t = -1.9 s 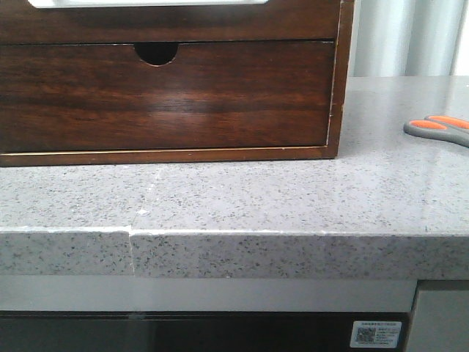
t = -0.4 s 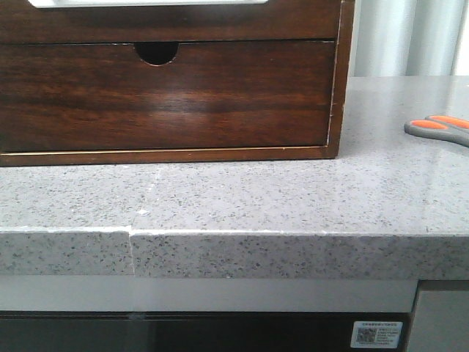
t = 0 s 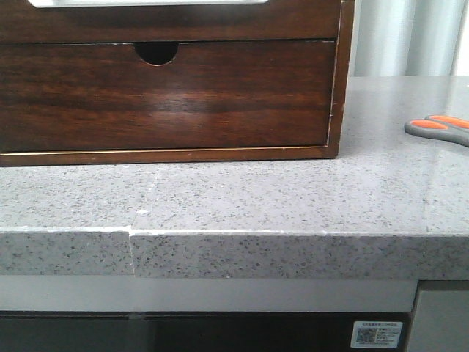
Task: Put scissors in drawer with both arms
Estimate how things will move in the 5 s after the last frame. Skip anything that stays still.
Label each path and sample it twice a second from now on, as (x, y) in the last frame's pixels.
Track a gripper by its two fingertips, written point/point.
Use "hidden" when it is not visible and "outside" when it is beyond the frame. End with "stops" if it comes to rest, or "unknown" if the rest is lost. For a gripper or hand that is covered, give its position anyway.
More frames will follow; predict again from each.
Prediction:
dark wooden drawer with white handle: (167, 21) (167, 21) (167, 21) (167, 21) (167, 21) (168, 21) (174, 21) (181, 22) (185, 24) (187, 28) (188, 29)

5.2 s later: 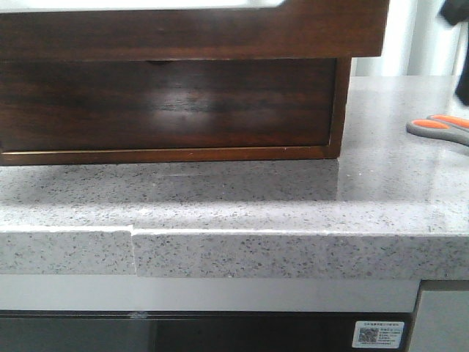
grey and orange scissors: (447, 130) (447, 130) (445, 130) (445, 78) hidden hidden hidden hidden hidden hidden hidden
right gripper: (468, 105)/(461, 98) (459, 124)/(454, 117) (464, 143)/(459, 131) (466, 99)/(464, 91) outside outside outside outside outside outside outside

